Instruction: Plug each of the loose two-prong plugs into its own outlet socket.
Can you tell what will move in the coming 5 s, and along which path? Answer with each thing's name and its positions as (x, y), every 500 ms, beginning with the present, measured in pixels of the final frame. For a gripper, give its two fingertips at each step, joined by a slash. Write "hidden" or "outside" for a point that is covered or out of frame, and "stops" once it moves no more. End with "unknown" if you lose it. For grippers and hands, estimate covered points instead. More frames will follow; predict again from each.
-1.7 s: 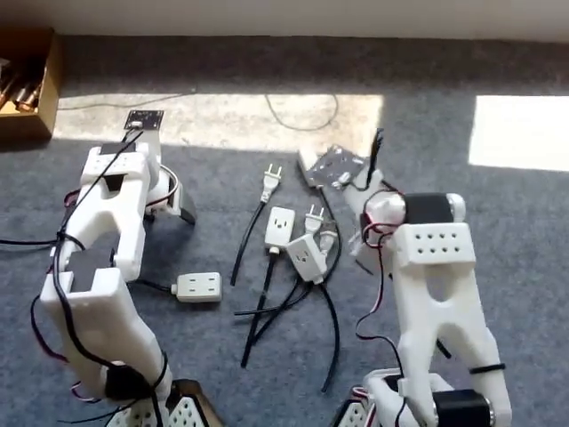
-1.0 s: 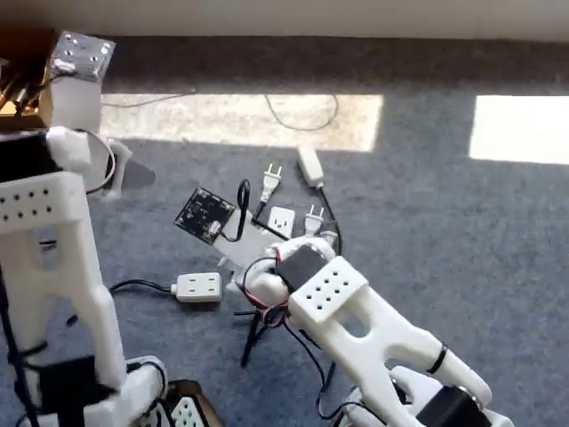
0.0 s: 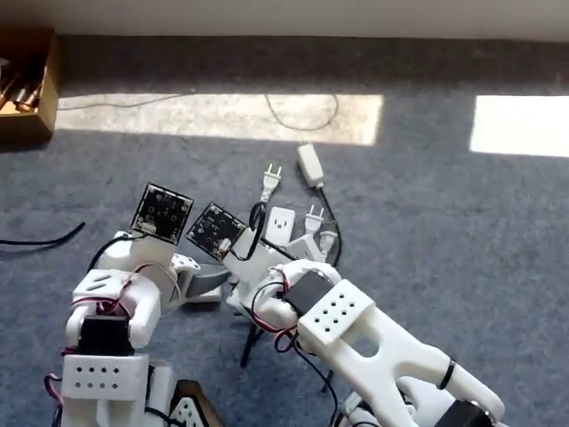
white two-prong plug with black cord: (236, 278) (231, 272) (229, 267) (237, 268) (245, 277) (249, 272) (242, 271) (217, 278) (193, 285) (185, 288) (188, 287)
left gripper: (229, 275)/(171, 279) (225, 265)/(168, 274) (228, 272)/(174, 279) (233, 267)/(176, 276) (241, 269)/(180, 280) (194, 241)/(124, 252) (148, 226)/(75, 239) (108, 238)/(44, 254) (69, 250)/(14, 270) (52, 255)/(2, 276) (51, 256)/(2, 277)
right gripper: (233, 285)/(244, 270) (231, 281)/(243, 267) (230, 278)/(241, 262) (237, 278)/(248, 263) (243, 284)/(253, 269) (245, 280)/(257, 265) (238, 279)/(248, 264) (216, 285)/(222, 270) (194, 291)/(195, 276) (187, 293)/(187, 278) (190, 292)/(190, 277)

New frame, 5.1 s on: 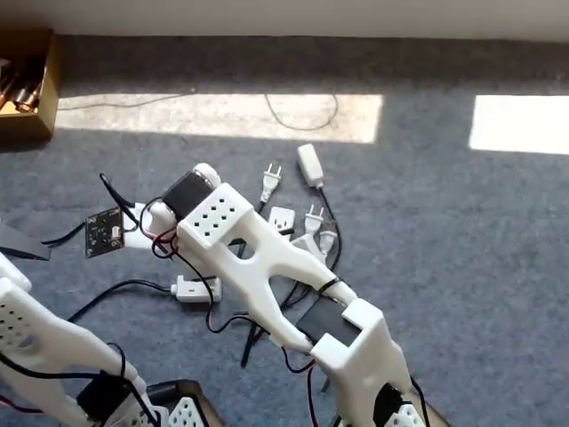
white outlet socket with black cord: (198, 287) (198, 289) (198, 291) (198, 294) (198, 292) (198, 291) (198, 291) (198, 291) (198, 290) (196, 282) (119, 221)
white two-prong plug with black cord: (188, 286) (188, 287) (188, 288) (188, 289) (215, 290) (215, 290) (215, 290) (215, 290) (215, 288) (212, 279) (135, 213)
left gripper: (51, 256)/(2, 278) (49, 257)/(1, 278) (48, 257)/(1, 279) (46, 258)/(0, 279) (50, 256)/(2, 277) (81, 242)/(24, 254) (153, 226)/(89, 210) (180, 278)/(142, 244) (201, 316)/(186, 272) (199, 303)/(190, 271) (124, 244)/(111, 214)
right gripper: (190, 292)/(190, 277) (191, 293)/(191, 278) (191, 294)/(191, 279) (192, 295)/(192, 280) (212, 274)/(216, 254) (248, 191)/(272, 172) (383, 218)/(411, 205) (379, 278)/(402, 268) (375, 326)/(396, 318) stops

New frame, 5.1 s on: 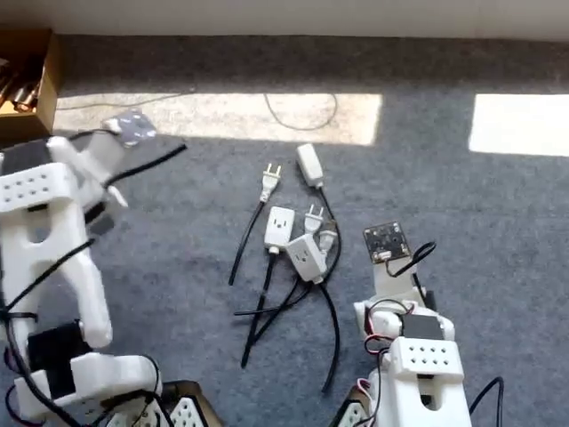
white outlet socket with black cord: (100, 206) hidden hidden hidden hidden (2, 214) stops
white outlet socket with black cord: (279, 229) (279, 229) (279, 229) (279, 229) (275, 229) (265, 225) (220, 201) (161, 188) (167, 299) (171, 292) (173, 302)
white two-prong plug with black cord: (270, 183) (270, 183) (270, 183) (270, 183) hidden hidden (260, 178) (253, 177) stops
left gripper: (105, 230)/(91, 200) (108, 213)/(82, 192) (111, 195)/(73, 184) (114, 177)/(64, 176) (210, 216)/(175, 202) (279, 243)/(257, 220) (229, 218)/(211, 200) (159, 215)/(145, 188) (153, 320)/(148, 290) (162, 285)/(156, 269) (161, 263)/(155, 252)
right gripper: (374, 328)/(395, 321) (382, 327)/(403, 321) (390, 325)/(411, 322) (398, 324)/(419, 322) (395, 320)/(415, 317) (392, 318)/(412, 313) (391, 318)/(412, 313) (390, 318)/(411, 313) stops

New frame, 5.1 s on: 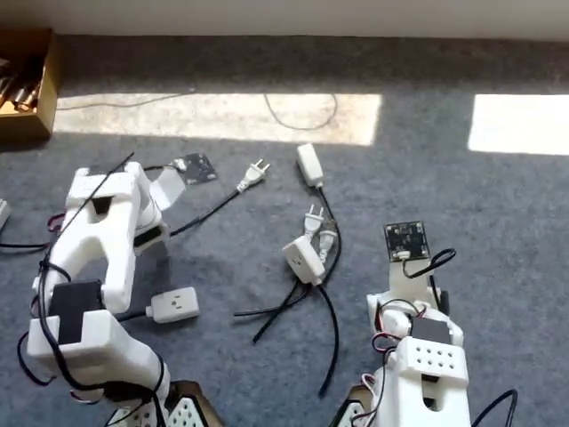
white outlet socket with black cord: (173, 305) (177, 300) (180, 296) (183, 291) (183, 291) (183, 290) (180, 280) (179, 274) (179, 274) (174, 263) (171, 256)
left gripper: (161, 260)/(155, 248) (160, 258)/(153, 245) (160, 256)/(152, 241) (159, 254)/(150, 238) (171, 272)/(164, 256) (182, 286)/(175, 271) (168, 256)/(161, 241) (154, 266)/(147, 251) (167, 290)/(161, 267) (170, 272)/(164, 254) (166, 263)/(159, 247)

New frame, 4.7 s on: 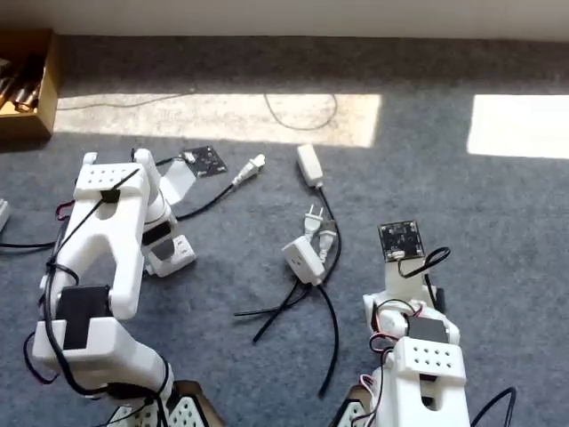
white outlet socket with black cord: (171, 256) (171, 256) (171, 256) (171, 256) (172, 257) (177, 258) (202, 286) (217, 289) stops
left gripper: (165, 259)/(159, 246) (166, 266)/(159, 248) (167, 271)/(157, 246) (167, 271)/(151, 241) (174, 279)/(157, 244) (178, 275)/(168, 247) (201, 302)/(197, 274) (215, 305)/(213, 275) (209, 252)/(202, 231) (226, 210)/(212, 193) (254, 189)/(238, 169)
right gripper: (383, 320)/(404, 314) (383, 320)/(404, 314) (383, 320)/(404, 314) (383, 320)/(404, 314) (383, 320)/(404, 314) (383, 320)/(404, 314) (383, 320)/(404, 314) (383, 320)/(404, 314) (380, 321)/(400, 315) (383, 322)/(404, 316) (396, 323)/(416, 319)

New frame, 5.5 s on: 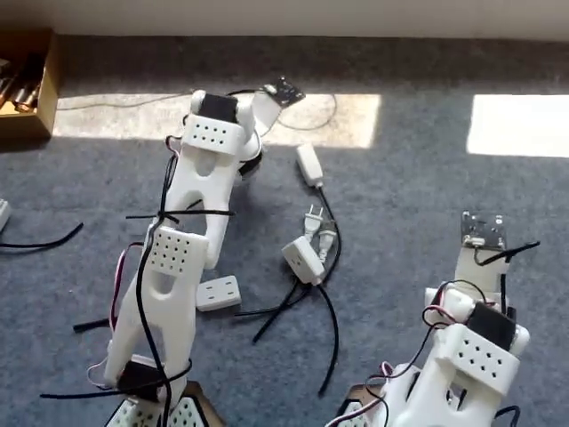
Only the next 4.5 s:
left gripper: (246, 180)/(237, 168) (331, 278)/(332, 264) (319, 244)/(317, 226) (233, 208)/(222, 194) (178, 247)/(166, 239) (171, 255)/(159, 249) stops
right gripper: (439, 313)/(460, 317) (463, 325)/(483, 333) (453, 326)/(473, 332) (414, 313)/(436, 313) (340, 322)/(356, 296) (331, 326)/(337, 285) (335, 330)/(336, 288) (341, 328)/(341, 286) (342, 318)/(342, 282) (341, 315)/(341, 280)

